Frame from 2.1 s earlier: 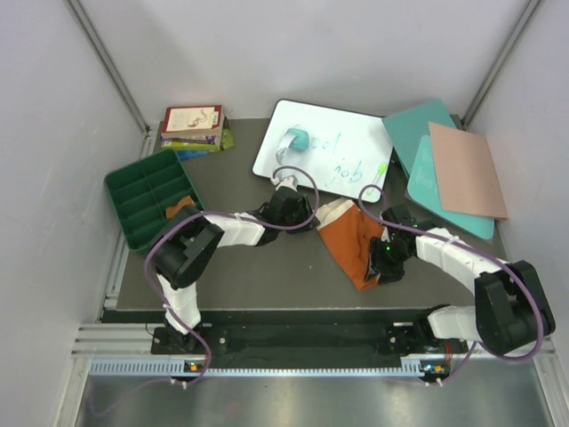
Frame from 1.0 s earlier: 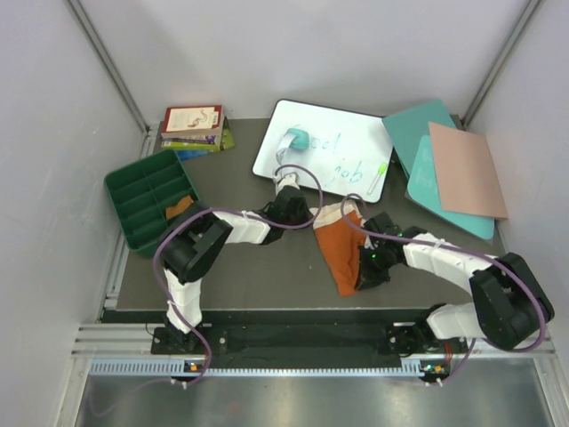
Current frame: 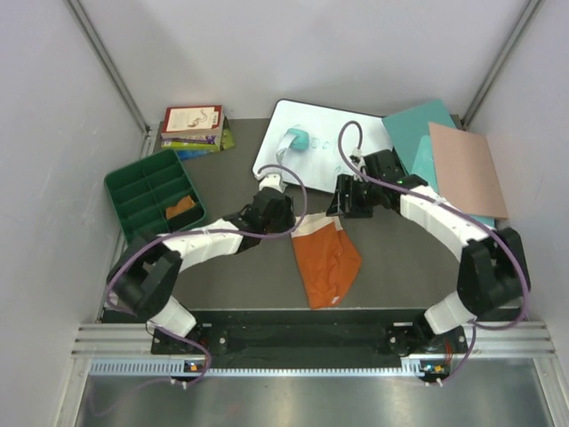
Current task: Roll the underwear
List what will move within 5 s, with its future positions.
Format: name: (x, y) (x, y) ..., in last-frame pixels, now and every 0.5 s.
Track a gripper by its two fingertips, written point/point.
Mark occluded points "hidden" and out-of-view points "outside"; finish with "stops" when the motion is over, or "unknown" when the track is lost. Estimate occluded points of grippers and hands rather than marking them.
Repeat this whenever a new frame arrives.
robot's left gripper: (276, 220)/(294, 220) (305, 249)/(321, 252) (327, 265)/(343, 271) (333, 269)/(339, 272) (335, 271)/(335, 271) (343, 273)/(343, 273) (348, 270)/(348, 270) (345, 272)/(346, 273) (337, 269)/(353, 272) (319, 282)/(330, 283) (317, 288)/(329, 287)
robot's right gripper: (328, 214)/(344, 216) (320, 222)/(332, 222) (325, 220)/(325, 220) (327, 219)/(327, 219) (329, 218)/(329, 218) (335, 214)/(335, 214) (336, 211)/(336, 211) (336, 216)/(336, 216) (327, 215)/(343, 214) (336, 228)/(354, 227) (342, 235)/(362, 235)

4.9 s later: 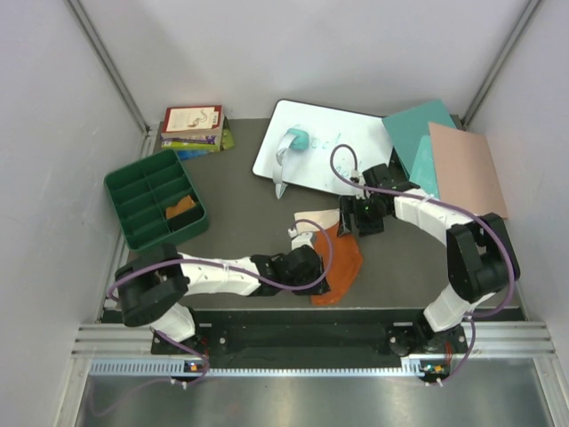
robot's left gripper: (317, 289)/(329, 288) (290, 232)/(303, 229) (282, 223)/(293, 220) (287, 220)/(297, 218) (294, 217)/(294, 217) (292, 216)/(293, 216) (286, 212)/(294, 211) (310, 214)/(319, 214) (325, 218)/(333, 218) stops
robot's right gripper: (339, 235)/(359, 235) (347, 233)/(362, 233) (344, 223)/(357, 224) (332, 209)/(344, 210) (334, 213)/(335, 213) (334, 209)/(343, 210) (344, 228)/(359, 229) (353, 243)/(362, 244) (356, 247)/(360, 247) (359, 249)/(359, 249) (353, 253)/(366, 254)

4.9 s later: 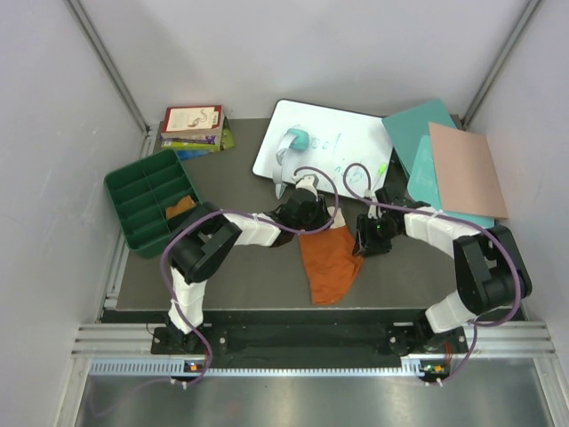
robot's left gripper: (323, 220)/(331, 220) (322, 215)/(331, 216) (303, 231)/(312, 231) (285, 231)/(295, 230) (276, 238)/(286, 237) (274, 241)/(283, 240) (275, 241)/(284, 240) (277, 244)/(286, 243) (283, 238)/(292, 237) (289, 231)/(299, 230) (293, 231)/(302, 230)
robot's right gripper: (355, 254)/(365, 255) (347, 246)/(360, 247) (347, 246)/(348, 246) (352, 248)/(352, 248) (341, 243)/(341, 243) (327, 248)/(327, 248) (317, 248)/(317, 248) (309, 251)/(320, 250) (327, 232)/(342, 232) (327, 246)/(336, 246) (316, 260)/(324, 259)

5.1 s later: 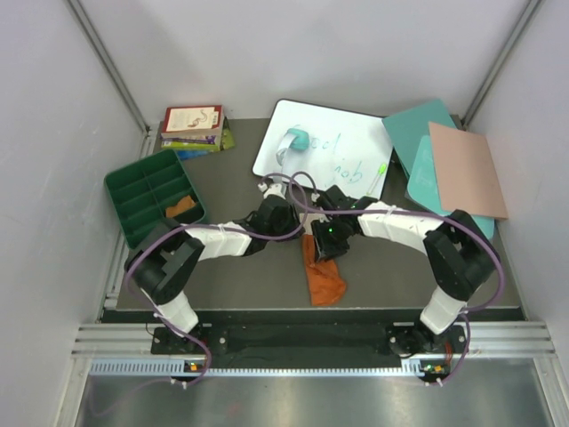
orange underwear with white waistband: (322, 260) (322, 260) (322, 260) (322, 260) (322, 260) (319, 261) (311, 266) (304, 269) (302, 266) (303, 258) (303, 248)
robot's left gripper: (294, 231)/(303, 230) (300, 230)/(307, 228) (300, 230)/(308, 227) (295, 226)/(303, 223) (293, 221)/(305, 216) (303, 218)/(310, 215) (289, 225)/(289, 225) (255, 244)/(264, 238) (249, 228)/(263, 221) (250, 224)/(265, 217) (248, 223)/(266, 217)
robot's right gripper: (316, 261)/(324, 260) (316, 267)/(324, 266) (313, 268)/(324, 266) (315, 259)/(329, 256) (321, 259)/(336, 258) (324, 267)/(340, 266) (327, 272)/(345, 272) (332, 282)/(350, 287) (332, 289)/(344, 292) (337, 291)/(339, 291) (345, 241)/(345, 241)

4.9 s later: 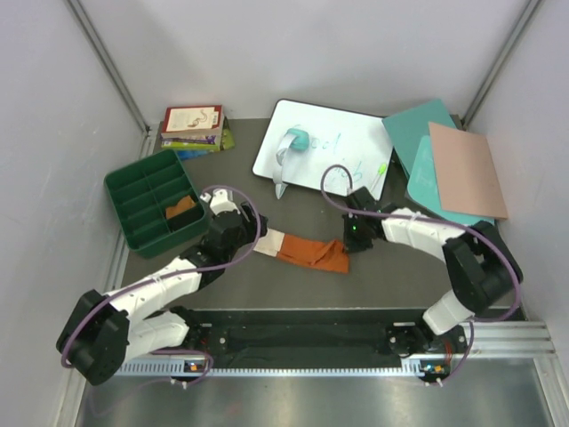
orange underwear with white waistband: (303, 251) (304, 235) (302, 235) (301, 239) (303, 246) stops
robot's left gripper: (248, 224)/(265, 218) (264, 216)/(283, 214) (272, 220)/(290, 220) (271, 238)/(288, 238) (280, 267)/(296, 266) (275, 282)/(289, 278) (280, 284)/(286, 282) (289, 285)/(289, 285) (288, 275)/(288, 275) (284, 274)/(284, 274) (283, 273)/(283, 273)
robot's right gripper: (345, 251)/(345, 251) (336, 212)/(352, 211) (333, 244)/(352, 247) (323, 235)/(340, 240) (317, 218)/(334, 222) (327, 242)/(344, 246) (326, 250)/(343, 253) (317, 266)/(332, 258) (302, 287)/(315, 270) (285, 286)/(299, 269) (278, 287)/(290, 273)

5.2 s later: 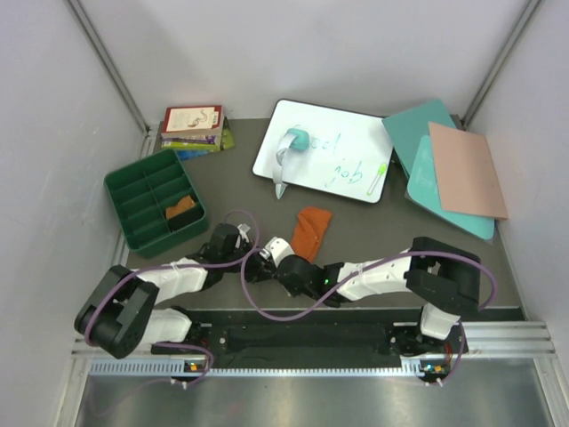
robot's left gripper: (282, 272)/(282, 272) (265, 266)/(276, 254) (255, 271)/(265, 264) (262, 272)/(271, 267) (269, 271)/(278, 268) (279, 270)/(280, 270) (278, 270)/(279, 270) (279, 271)/(279, 270) (280, 271)/(280, 271) (274, 267)/(286, 264) (285, 260)/(289, 260)
robot's right gripper: (284, 279)/(288, 275) (279, 283)/(279, 283) (284, 280)/(284, 280) (285, 276)/(285, 276) (284, 277)/(285, 276) (287, 267)/(298, 260) (304, 272)/(320, 268) (293, 279)/(308, 274) (293, 274)/(303, 271) (302, 271)/(302, 271) (301, 272)/(301, 272)

